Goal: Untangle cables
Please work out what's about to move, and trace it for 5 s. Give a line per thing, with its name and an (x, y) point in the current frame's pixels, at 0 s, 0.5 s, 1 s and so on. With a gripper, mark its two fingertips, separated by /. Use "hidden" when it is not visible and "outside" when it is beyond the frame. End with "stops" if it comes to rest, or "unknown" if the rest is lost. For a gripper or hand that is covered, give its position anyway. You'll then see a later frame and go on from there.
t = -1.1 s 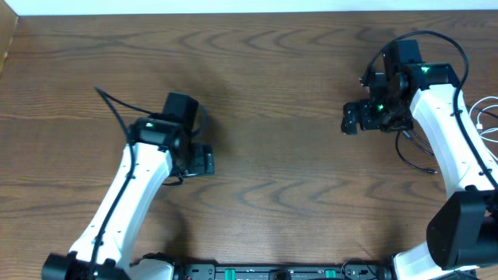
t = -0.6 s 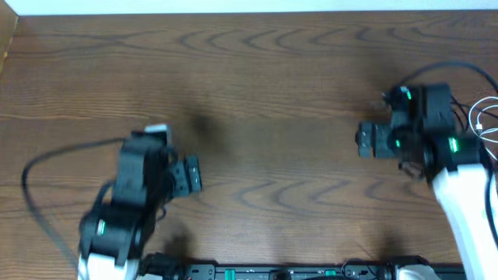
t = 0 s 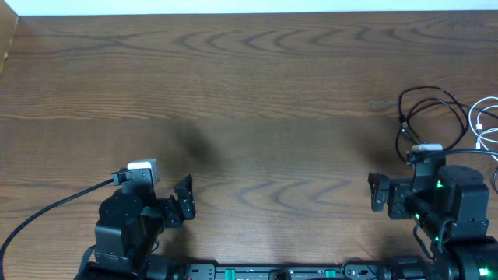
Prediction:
robot's left gripper: (149, 179)/(190, 177) (149, 179)/(190, 177) (149, 179)/(190, 177) (149, 179)/(190, 177) (149, 179)/(190, 177) (149, 179)/(190, 177) (149, 179)/(190, 177) (149, 179)/(190, 177) (141, 179)/(182, 175) (139, 154)/(179, 153) (139, 149)/(181, 151)
robot's right gripper: (370, 175)/(415, 173) (370, 189)/(414, 187) (379, 163)/(427, 160) (373, 152)/(420, 145) (364, 155)/(409, 149) (365, 159)/(409, 154) stops

